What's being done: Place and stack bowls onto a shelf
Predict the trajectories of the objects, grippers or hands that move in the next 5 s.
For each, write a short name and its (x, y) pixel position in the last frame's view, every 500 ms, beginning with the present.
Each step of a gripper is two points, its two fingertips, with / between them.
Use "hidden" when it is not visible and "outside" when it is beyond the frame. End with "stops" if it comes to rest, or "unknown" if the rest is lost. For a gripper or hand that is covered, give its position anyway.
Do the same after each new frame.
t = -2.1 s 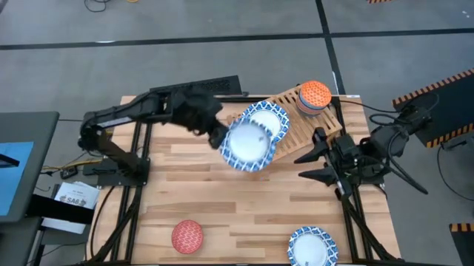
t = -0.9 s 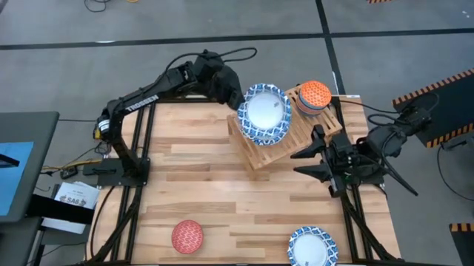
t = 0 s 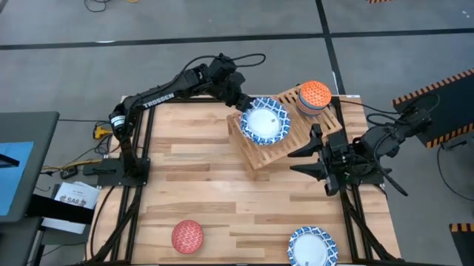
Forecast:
red patterned bowl: (187, 236) (187, 236) (187, 236) (187, 236) (187, 236) (187, 236) (187, 236) (187, 236) (189, 227) (206, 209) (220, 203)
robot's left gripper: (249, 105)/(252, 107) (233, 81)/(237, 86) (200, 104)/(199, 113) (163, 116)/(161, 127) (181, 131)/(180, 139) (182, 208)/(180, 214) (181, 217)/(179, 224) (185, 220)/(184, 228) (187, 218)/(187, 218) (205, 203)/(205, 203) (216, 194)/(216, 194)
robot's right gripper: (291, 167)/(288, 156) (291, 166)/(288, 154) (286, 153)/(285, 142) (278, 140)/(278, 130) (271, 147)/(272, 137) (275, 147)/(276, 138) (276, 150)/(276, 141) (277, 153)/(278, 143) (278, 168)/(278, 159) (263, 226)/(259, 215) (239, 224)/(235, 215)

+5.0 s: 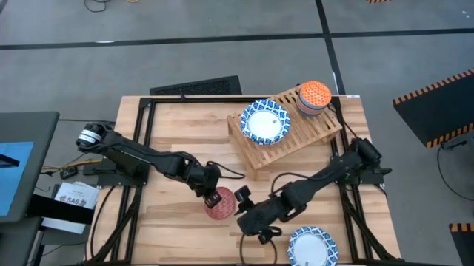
red patterned bowl: (220, 203) (224, 206) (227, 208) (233, 206) (240, 207) (245, 209) (249, 206) (253, 211) (260, 219) (290, 219) (287, 223)
robot's left gripper: (216, 194)/(216, 194) (222, 198)/(222, 198) (225, 195)/(225, 195) (228, 194)/(228, 194) (234, 203)/(234, 203) (237, 203)/(237, 203) (239, 200)/(241, 201) (241, 200)/(245, 205) (221, 181)/(222, 189) (194, 143)/(197, 151) (202, 150)/(205, 158)
robot's right gripper: (239, 224)/(235, 215) (247, 221)/(242, 213) (253, 221)/(249, 212) (263, 223)/(263, 216) (258, 218)/(264, 214) (254, 211)/(262, 209) (258, 209)/(263, 208) (267, 208)/(268, 208) (274, 213)/(274, 213) (289, 192)/(289, 192) (294, 207)/(297, 204)

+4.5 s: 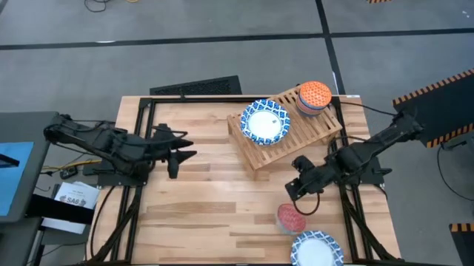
red patterned bowl: (290, 219) (287, 223) (284, 226) (282, 228) (282, 227) (279, 182) (293, 138) (312, 98) (319, 85) (317, 91) (315, 93)
robot's left gripper: (194, 143)/(197, 151) (202, 150)/(205, 158) (208, 156)/(210, 164) (209, 155)/(211, 164) (208, 151)/(211, 160) (193, 137)/(195, 146) (192, 142)/(193, 151) (192, 142)/(193, 151) (192, 141)/(193, 150) stops
robot's right gripper: (289, 192)/(289, 192) (294, 207)/(297, 204) (298, 227)/(306, 222) (289, 226)/(297, 222) (291, 224)/(292, 223) (284, 194)/(285, 194) (306, 104)/(307, 104) (328, 92)/(329, 92) (331, 95)/(332, 95) (328, 98)/(330, 99) (328, 97)/(331, 98)

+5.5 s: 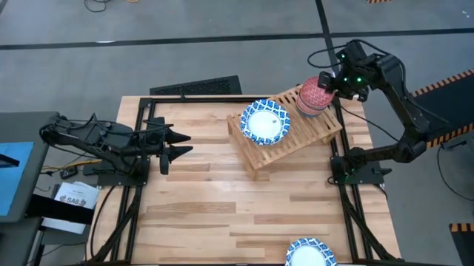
robot's left gripper: (191, 138)/(193, 146) (191, 137)/(193, 145) (190, 132)/(193, 139) (189, 125)/(193, 130) (202, 127)/(206, 132) (206, 130)/(210, 135) stops
robot's right gripper: (324, 92)/(333, 95) (332, 88)/(342, 91) (340, 99)/(349, 101) (337, 95)/(338, 96) (339, 87)/(339, 87) (341, 89)/(341, 89) (341, 94)/(341, 94) (336, 97)/(336, 97) (333, 94)/(333, 94) (332, 96)/(332, 96) (340, 96)/(340, 96)

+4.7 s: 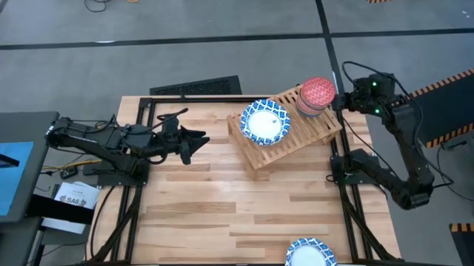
robot's left gripper: (206, 132)/(210, 137) (208, 130)/(211, 135) (210, 129)/(212, 134) (210, 128)/(213, 134) (210, 129)/(213, 133) (210, 129)/(213, 134) (203, 124)/(204, 130) (197, 119)/(199, 126) (196, 115)/(199, 123) (196, 115)/(199, 122) (194, 111)/(198, 119)
robot's right gripper: (332, 96)/(333, 96) (347, 109)/(347, 109) (348, 105)/(348, 105) (354, 88)/(354, 88) (341, 64)/(341, 64) (293, 100)/(293, 100) (297, 117)/(297, 117) (297, 112)/(297, 112) (296, 109)/(296, 109) (289, 108)/(289, 108) (288, 107)/(288, 107)

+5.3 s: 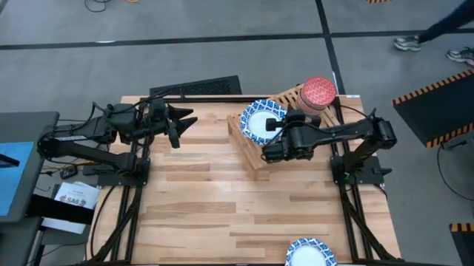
robot's left gripper: (194, 110)/(197, 117) (194, 110)/(197, 117) (192, 107)/(197, 115) (195, 113)/(198, 122) (213, 114)/(213, 123) (235, 120)/(234, 127) stops
robot's right gripper: (288, 104)/(289, 104) (289, 101)/(290, 101) (296, 121)/(297, 121) (304, 113)/(304, 113) (298, 117)/(298, 117) (302, 111)/(302, 111) (304, 106)/(304, 106) stops

